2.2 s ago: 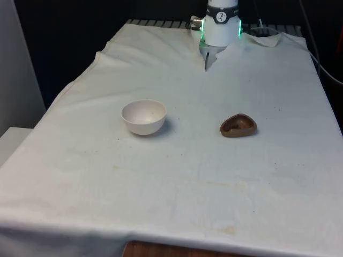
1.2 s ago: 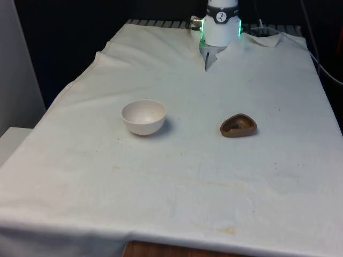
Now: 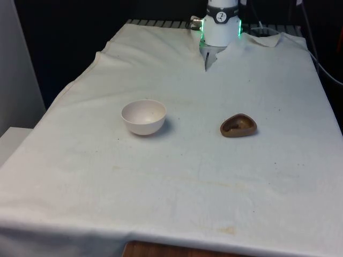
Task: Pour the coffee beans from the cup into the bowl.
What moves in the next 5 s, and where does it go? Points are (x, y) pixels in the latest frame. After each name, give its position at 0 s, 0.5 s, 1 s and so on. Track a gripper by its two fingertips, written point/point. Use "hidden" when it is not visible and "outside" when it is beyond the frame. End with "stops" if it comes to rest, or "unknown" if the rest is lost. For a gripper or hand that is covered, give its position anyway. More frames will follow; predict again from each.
black robot gripper: (244, 19)/(289, 18) (247, 40)/(290, 38) (249, 60)/(290, 57) (250, 79)/(290, 74) (246, 93)/(283, 88) (245, 103)/(280, 98) (244, 112)/(278, 108) (243, 118)/(277, 114) (243, 122)/(276, 118) (243, 124)/(276, 121) (242, 125)/(275, 122)

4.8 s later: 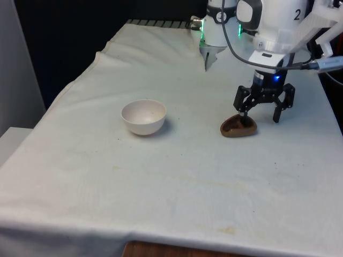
brown wooden cup: (239, 126) (239, 126) (240, 126) (240, 125) (243, 125) (243, 119) (239, 108) (234, 97) (228, 88) (218, 81) (206, 76)
dark coffee beans: (234, 127) (234, 127) (234, 126) (235, 126) (237, 125) (237, 120) (233, 109) (229, 97) (223, 88) (213, 81) (202, 76)
black robot gripper: (243, 125)/(275, 122) (241, 124)/(274, 122) (244, 124)/(270, 123) (247, 124)/(267, 125) (250, 123)/(263, 126) (250, 116)/(260, 120) (246, 104)/(257, 109) (243, 93)/(253, 99) (237, 83)/(246, 90) (228, 77)/(236, 85) (218, 72)/(226, 82)

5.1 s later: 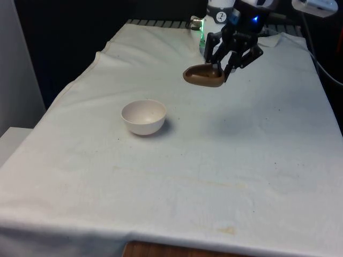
brown wooden cup: (204, 76) (199, 76) (195, 77) (191, 79) (185, 87) (177, 94) (169, 97) (166, 98) (160, 99) (152, 97) (152, 97)
black robot gripper: (215, 71)/(224, 81) (213, 72)/(220, 82) (210, 73)/(217, 83) (206, 74)/(212, 85) (199, 83)/(206, 93) (190, 89)/(197, 99) (181, 91)/(188, 101) (177, 93)/(185, 102) (170, 93)/(179, 102) (162, 91)/(170, 99) (162, 90)/(171, 98)

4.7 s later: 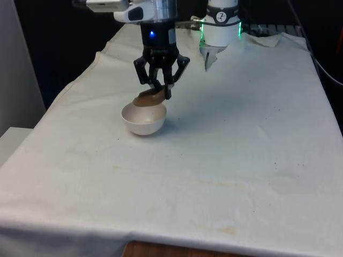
brown wooden cup: (150, 96) (154, 97) (155, 96) (156, 95) (156, 93) (156, 92) (156, 90) (154, 88) (152, 85) (151, 80) (152, 79)
black robot gripper: (160, 90)/(168, 98) (163, 90)/(172, 97) (164, 88)/(173, 94) (164, 86)/(173, 91) (163, 84)/(171, 88) (162, 81)/(170, 84) (160, 79)/(169, 81) (156, 76)/(165, 78) (153, 72)/(162, 73) (150, 68)/(161, 67) (150, 67)/(160, 65)

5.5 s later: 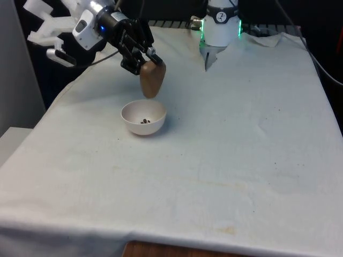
brown wooden cup: (152, 78) (149, 75) (145, 72) (144, 71) (149, 72) (150, 70) (148, 68) (147, 67) (144, 68) (141, 69) (137, 69)
black robot gripper: (150, 66)/(160, 64) (145, 63)/(156, 60) (140, 60)/(151, 56) (139, 58)/(150, 55) (145, 60)/(156, 57) (147, 58)/(157, 55) (146, 56)/(157, 52) (146, 54)/(156, 52) (144, 55)/(154, 53) (142, 56)/(152, 54) (140, 56)/(150, 55)

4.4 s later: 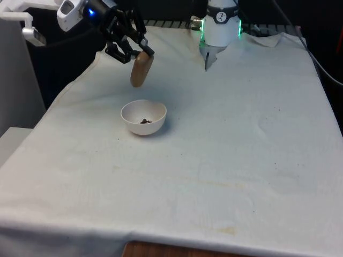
brown wooden cup: (141, 69) (138, 69) (135, 69) (132, 67) (129, 63) (125, 60) (121, 62) (120, 65) (122, 68) (125, 67) (125, 60)
black robot gripper: (143, 56)/(153, 54) (140, 56)/(150, 55) (138, 57)/(147, 56) (135, 55)/(145, 55) (133, 51)/(142, 51) (129, 48)/(139, 49) (125, 49)/(136, 51) (124, 53)/(136, 56) (127, 56)/(140, 61) (131, 55)/(144, 61) (132, 47)/(145, 54)

